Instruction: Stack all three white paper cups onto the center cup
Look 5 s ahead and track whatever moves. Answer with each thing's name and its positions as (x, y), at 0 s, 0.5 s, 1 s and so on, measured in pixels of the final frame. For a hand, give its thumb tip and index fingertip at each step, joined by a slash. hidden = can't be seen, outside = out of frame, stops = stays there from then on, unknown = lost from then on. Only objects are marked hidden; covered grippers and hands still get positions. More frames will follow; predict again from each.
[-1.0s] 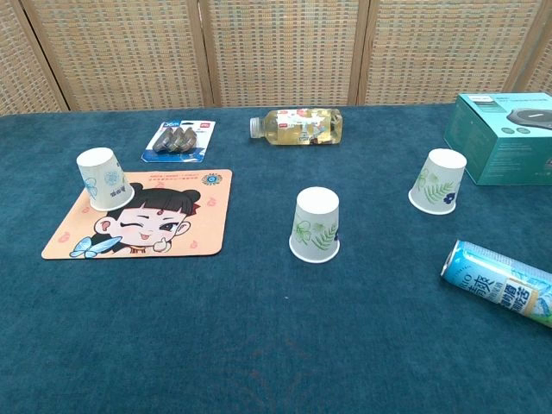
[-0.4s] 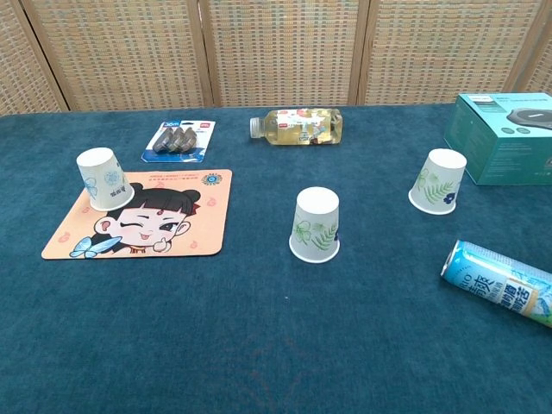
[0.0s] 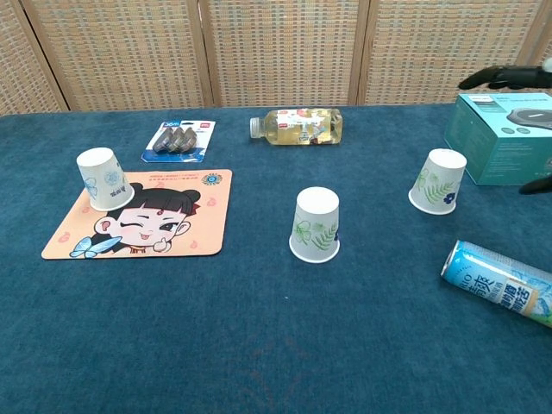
white paper cup with green leaf print: (437, 182) (437, 182) (437, 182) (413, 167) (346, 129) (296, 149) (304, 172) (314, 184) (316, 211) (315, 221) (315, 221)
right robot hand: (521, 191)/(460, 86) (451, 188)/(415, 125) (448, 194)/(427, 155) (425, 174)/(406, 138) (364, 139)/(336, 94) (314, 158)/(281, 116) (322, 180)/(286, 141) (335, 188)/(290, 138) (361, 199)/(290, 111) (445, 164)/(381, 53) outside

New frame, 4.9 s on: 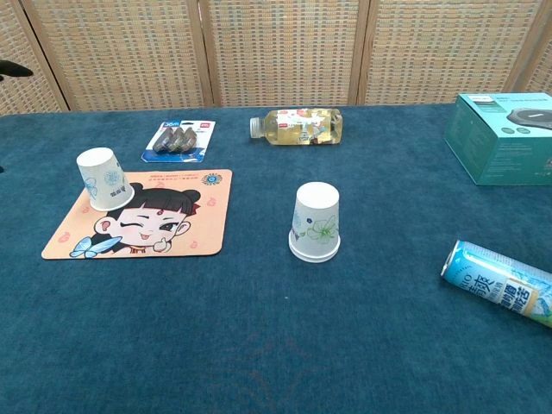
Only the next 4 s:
white paper cup with blue flower print: (105, 179) (105, 179) (105, 179) (128, 158) (208, 136) (275, 148) (303, 168) (314, 191) (315, 212)
left robot hand: (2, 170)/(32, 73) (62, 182)/(92, 113) (94, 186)/(112, 143) (120, 164)/(132, 129) (196, 144)/(215, 101) (264, 156)/(286, 111) (292, 176)/(312, 132) (286, 159)/(329, 59) (113, 116)/(115, 8)

